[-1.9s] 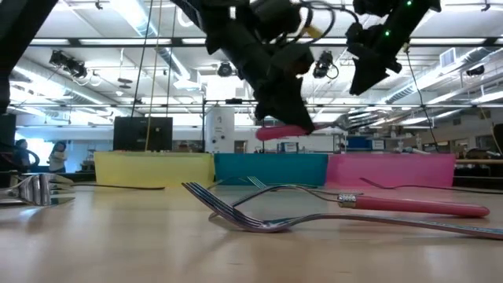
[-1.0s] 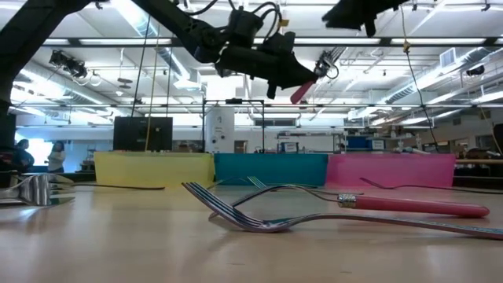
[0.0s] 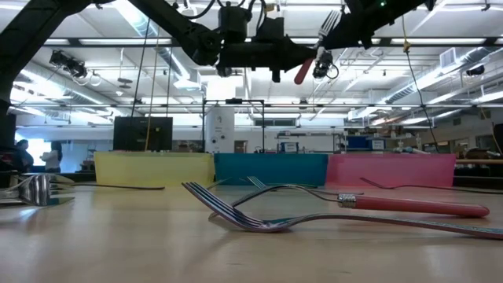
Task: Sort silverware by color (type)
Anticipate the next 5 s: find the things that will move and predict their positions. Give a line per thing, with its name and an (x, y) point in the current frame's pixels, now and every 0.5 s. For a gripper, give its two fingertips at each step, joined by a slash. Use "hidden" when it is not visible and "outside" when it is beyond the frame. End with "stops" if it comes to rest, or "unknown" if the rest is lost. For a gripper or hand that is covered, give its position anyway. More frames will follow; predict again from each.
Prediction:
pink-handled fork: (317, 48) (320, 49) (323, 51) (333, 69) (353, 111) (365, 136) hidden hidden hidden hidden hidden
robot's left gripper: (315, 53)/(315, 51) (316, 51)/(317, 50) (315, 53)/(316, 51) (302, 66)/(304, 61) (274, 99)/(275, 95) (255, 120)/(255, 117) (258, 119)/(258, 117) (261, 117)/(260, 115) (247, 119)/(245, 117) (204, 93)/(199, 86) (149, 64)/(146, 53)
robot's right gripper: (321, 43)/(324, 47) (313, 38)/(316, 43) (313, 36)/(313, 37) (327, 60)/(327, 60) (345, 112)/(345, 112) (357, 150)/(357, 150) (363, 166)/(364, 165) (366, 159)/(369, 156) (351, 119)/(355, 121) (367, 84)/(370, 89) (370, 77)/(369, 81)

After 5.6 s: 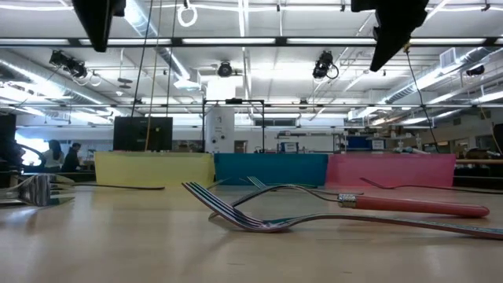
silver fork: (8, 201) (8, 201) (8, 201) (8, 201) (8, 201) (8, 201) (7, 193) (6, 184) (35, 164) (112, 131) (174, 104)
robot's left gripper: (106, 53)/(104, 45) (91, 95)/(90, 94) (20, 129)/(19, 125) outside outside outside outside outside outside (132, 109)/(132, 109) (177, 100)/(177, 100)
robot's right gripper: (375, 67)/(374, 71) (385, 77)/(384, 81) (374, 76)/(373, 79) (380, 74)/(378, 77) (384, 73)/(380, 76) (384, 73)/(380, 76) (386, 73)/(381, 76) (390, 69)/(385, 72) (383, 68)/(378, 70) (361, 71)/(358, 72) (349, 86)/(349, 86)

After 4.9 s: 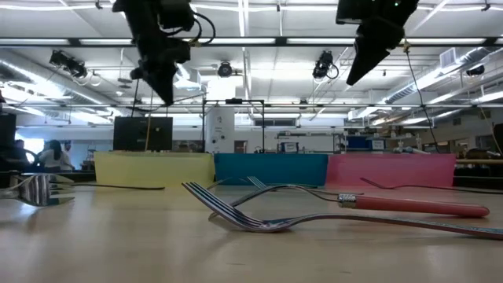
silver fork: (173, 104) (181, 105) (194, 98) (208, 90) (220, 86) (232, 83) (244, 103) (254, 139) hidden hidden hidden
robot's left gripper: (171, 104)/(171, 104) (171, 108)/(171, 108) (194, 100)/(194, 100) (208, 84)/(208, 84) (220, 75)/(220, 75) (231, 74)/(231, 74) (256, 95)/(256, 95) (265, 140)/(265, 140) (260, 156)/(260, 156) (257, 152)/(257, 153) (238, 126)/(237, 125)
robot's right gripper: (350, 84)/(349, 84) (346, 91)/(348, 90) (344, 94)/(348, 93) (342, 93)/(346, 92) (337, 92)/(342, 91) (335, 91)/(339, 90) (335, 91)/(339, 89) (336, 92)/(340, 91) (339, 96)/(342, 95) (337, 96)/(341, 95) (333, 95)/(335, 97)

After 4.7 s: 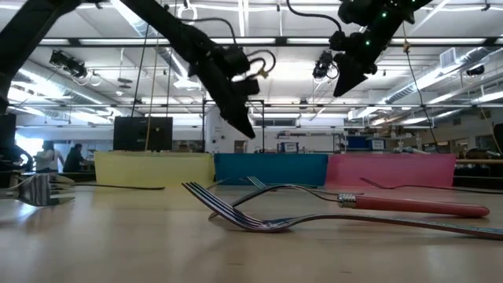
gold fork: (259, 183) (259, 183) (259, 183) (259, 183) (260, 183) (263, 183) (267, 183) (270, 183) (269, 183) (256, 183) (245, 182)
silver fork: (303, 188) (303, 188) (303, 188) (303, 188) (304, 188) (307, 188) (310, 188) stops
robot's left gripper: (253, 137)/(254, 137) (226, 128)/(226, 126) (233, 124)/(233, 120) (225, 160)/(226, 159) (234, 165)/(236, 164) (240, 174)/(243, 173) (244, 179)/(247, 179) (242, 186)/(244, 187) (241, 184)/(241, 184) (221, 167)/(223, 168) (233, 167)/(238, 164)
robot's right gripper: (335, 95)/(338, 95) (328, 97)/(330, 100) stops

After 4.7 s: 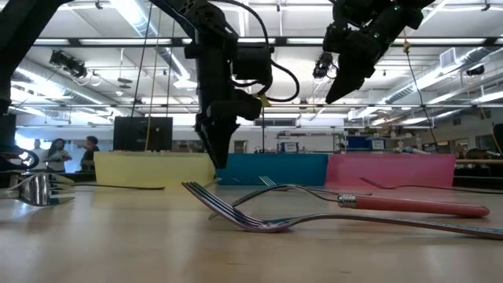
gold fork: (248, 182) (242, 181) (238, 181) (237, 181) (235, 180) (233, 180) (204, 153) (175, 125) hidden hidden hidden
robot's left gripper: (219, 167)/(222, 167) (227, 174)/(231, 174) (219, 168)/(223, 171) (214, 172)/(217, 178) (210, 179)/(212, 187) (203, 183)/(203, 183) (184, 130)/(184, 130) (164, 105)/(164, 105) (138, 131)/(138, 131) (139, 160)/(139, 160) (143, 163)/(143, 163)
robot's right gripper: (328, 98)/(327, 102) (329, 99)/(328, 102) (330, 100)/(329, 103) (330, 100)/(329, 103) (330, 99)/(329, 102) (329, 99)/(328, 102) (331, 101)/(331, 104) (332, 105)/(332, 107) (333, 109)/(335, 111) (338, 113)/(342, 114) (342, 115)/(346, 117)

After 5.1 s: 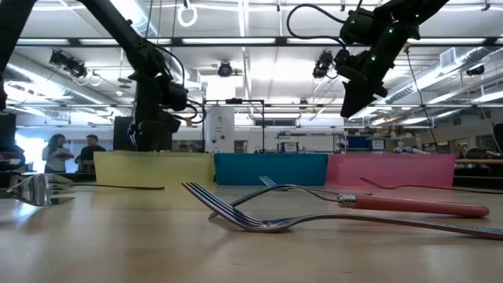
pink-handled fork: (352, 202) (352, 202) (352, 202) (352, 202) (352, 202) (352, 202) (353, 200) (357, 190) (361, 180) (359, 155) (351, 128)
robot's left gripper: (143, 163)/(143, 163) (140, 171)/(141, 172) (156, 145)/(157, 145) (161, 142)/(161, 142) (157, 138)/(156, 137) (137, 129)/(136, 127) (138, 128)/(137, 127) (140, 129)/(139, 128) (145, 131)/(143, 130) (168, 138)/(167, 137) (190, 140)/(189, 140)
robot's right gripper: (342, 115)/(346, 117) (342, 115)/(345, 116) (327, 105)/(330, 107) (325, 84)/(321, 91) (319, 86)/(311, 97) (323, 76)/(309, 94) (310, 128)/(294, 144) (323, 213)/(305, 212) (323, 201)/(322, 201) (309, 139)/(308, 139) (329, 113)/(329, 113)

